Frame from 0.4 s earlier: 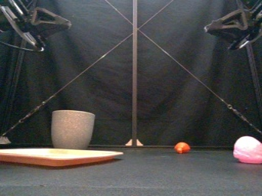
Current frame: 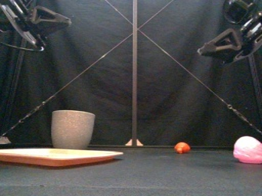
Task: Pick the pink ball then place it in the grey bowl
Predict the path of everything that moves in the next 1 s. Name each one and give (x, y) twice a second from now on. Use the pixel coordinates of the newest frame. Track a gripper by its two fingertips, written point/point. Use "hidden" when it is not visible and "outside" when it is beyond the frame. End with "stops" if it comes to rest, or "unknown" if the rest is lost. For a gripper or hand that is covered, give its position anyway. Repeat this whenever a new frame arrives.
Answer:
right gripper: (200, 53)/(199, 51) (194, 86)/(193, 83) (228, 121)/(251, 112)

